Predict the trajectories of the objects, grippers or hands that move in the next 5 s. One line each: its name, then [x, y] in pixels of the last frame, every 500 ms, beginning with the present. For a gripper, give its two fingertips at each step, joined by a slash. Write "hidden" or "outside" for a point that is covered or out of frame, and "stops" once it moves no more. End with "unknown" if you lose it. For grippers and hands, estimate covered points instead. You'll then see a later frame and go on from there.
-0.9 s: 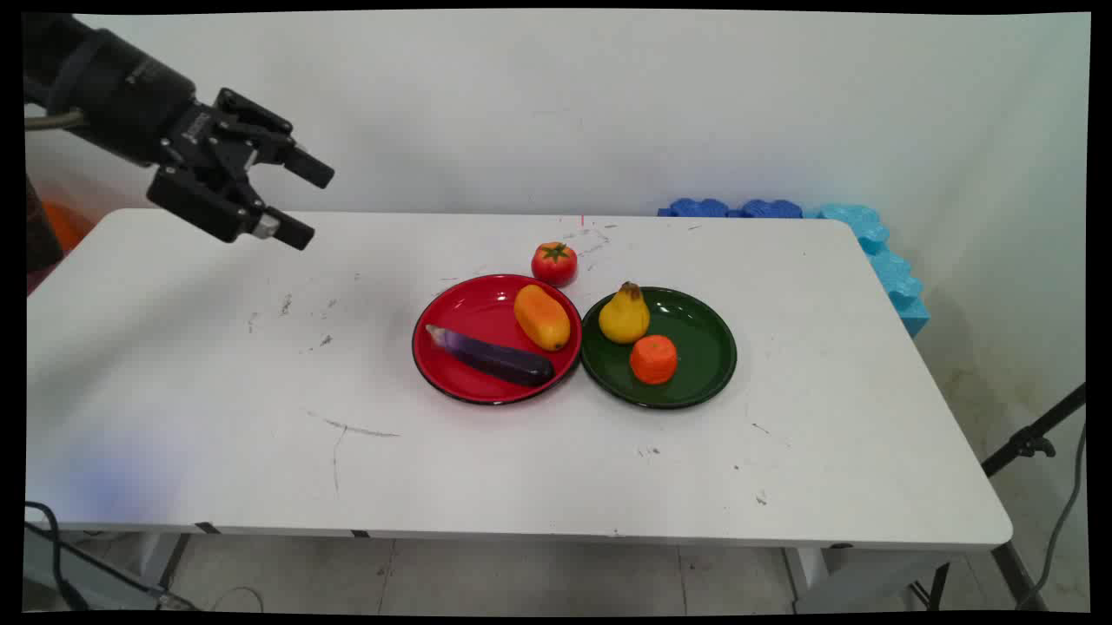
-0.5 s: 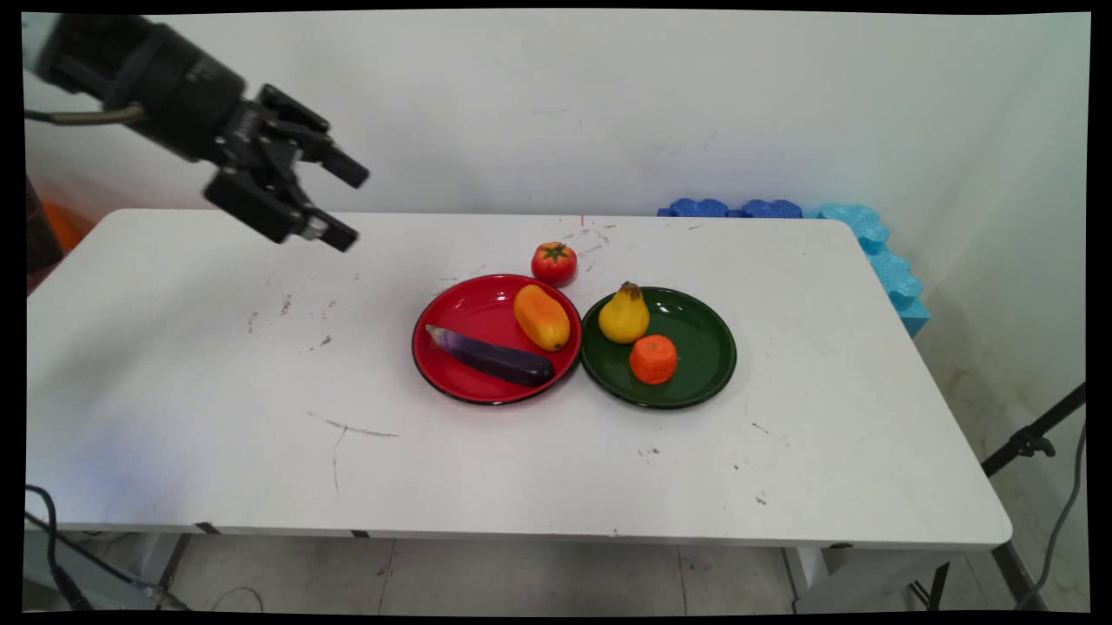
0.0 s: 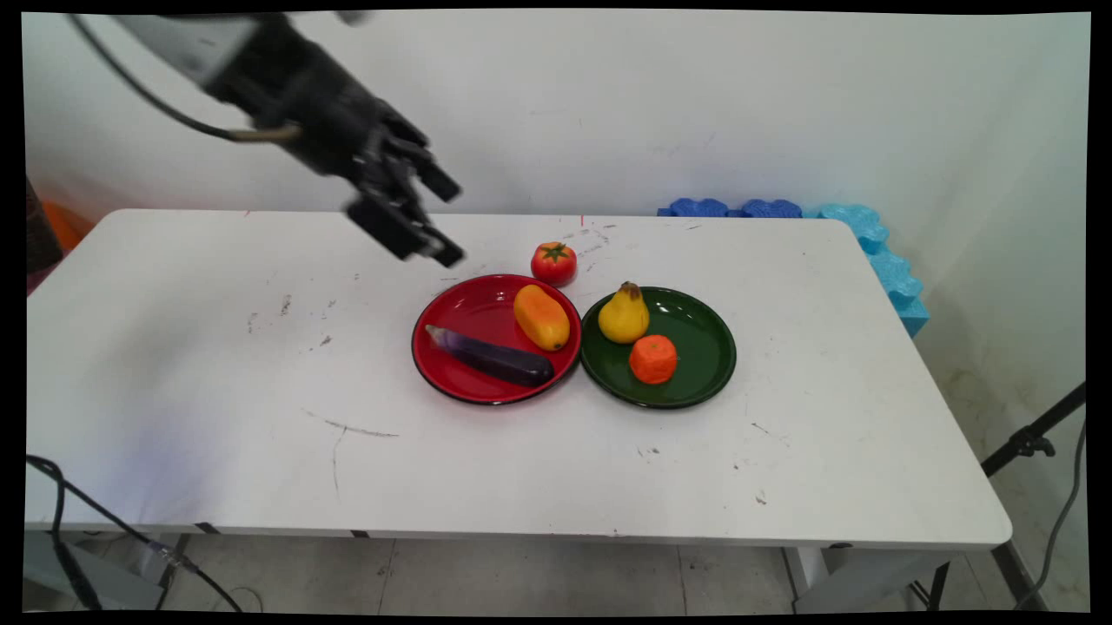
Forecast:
orange fruit: [653, 359] [653, 359] [653, 359] [654, 361] [655, 364] [657, 366] [651, 365] [646, 364] [632, 374] [613, 394] [593, 414]
black robot gripper: [459, 259]/[457, 194] [553, 311]/[553, 245] [607, 346]/[616, 289] [626, 358]/[634, 310] [641, 366]/[646, 326] [656, 374]/[658, 343] [652, 374]/[652, 339] [647, 374]/[646, 334] [634, 384]/[632, 343] [615, 404]/[613, 365] [595, 424]/[593, 386]

